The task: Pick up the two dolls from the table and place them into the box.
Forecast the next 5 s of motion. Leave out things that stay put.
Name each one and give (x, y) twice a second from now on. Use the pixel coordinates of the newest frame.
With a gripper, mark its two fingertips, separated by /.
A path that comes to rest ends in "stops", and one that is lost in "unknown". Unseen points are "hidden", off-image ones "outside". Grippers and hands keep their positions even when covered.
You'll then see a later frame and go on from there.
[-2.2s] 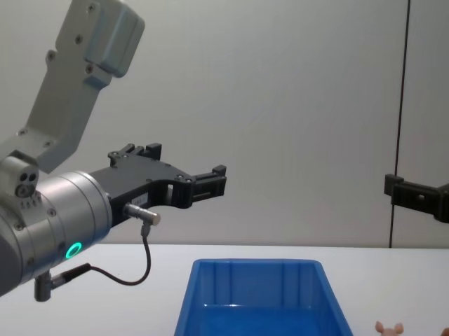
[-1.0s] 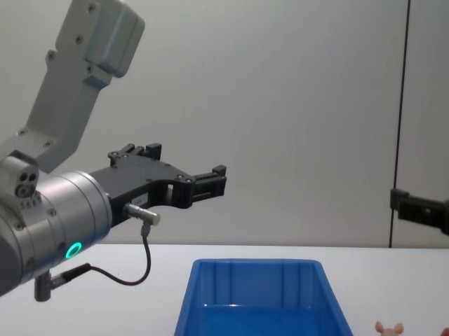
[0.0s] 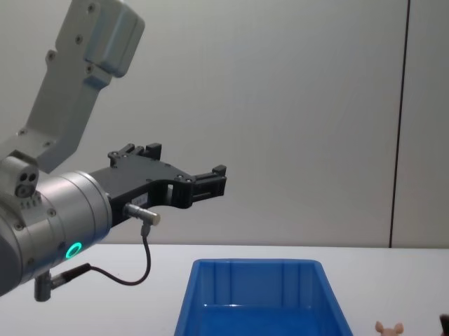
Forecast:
brown toy lion: (445, 333) (445, 332) (445, 332) (440, 305) (411, 250) (348, 225) (306, 257) hidden hidden hidden hidden
right gripper: (444, 324)/(448, 300) outside outside (437, 303)/(448, 290) (405, 262)/(425, 249) (336, 236)/(364, 223) (295, 267)/(323, 254) (284, 279)/(327, 258) (299, 281)/(351, 255) (340, 295)/(392, 267) (367, 327)/(419, 303)

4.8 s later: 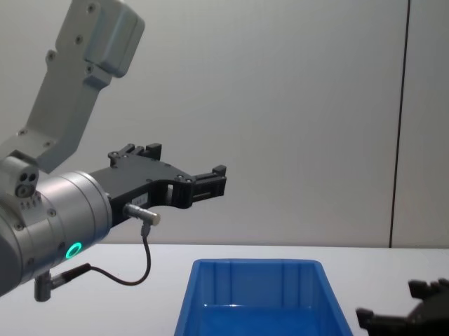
pink toy pig: hidden (389, 331) (387, 331) (374, 330) (389, 309) (360, 238) (327, 290) (307, 321) stops
left gripper: (156, 150)/(220, 172) (156, 150)/(220, 172) (156, 150)/(220, 172) (156, 150)/(220, 172) (156, 150)/(220, 172) (156, 150)/(220, 172) (156, 150)/(220, 172) (155, 150)/(220, 173) (155, 151)/(219, 174) (154, 153)/(218, 176) (130, 190)/(195, 213)
right gripper: (363, 318)/(415, 288) (372, 335)/(423, 318) outside outside (382, 333)/(411, 321) (351, 261)/(380, 249) (306, 267)/(342, 249) (294, 266)/(336, 246) (329, 256)/(376, 237) (365, 246)/(417, 228) (375, 244)/(427, 225)

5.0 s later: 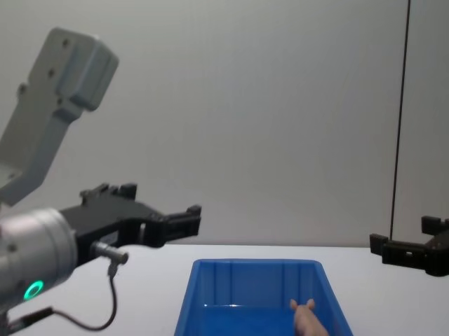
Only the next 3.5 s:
round blue toy: hidden hidden hidden hidden hidden hidden (131, 315) (203, 249)
left gripper: (130, 190)/(195, 213) (93, 258)/(161, 274) (72, 309)/(143, 328) outside outside outside (119, 315)/(148, 328) (189, 249)/(219, 264)

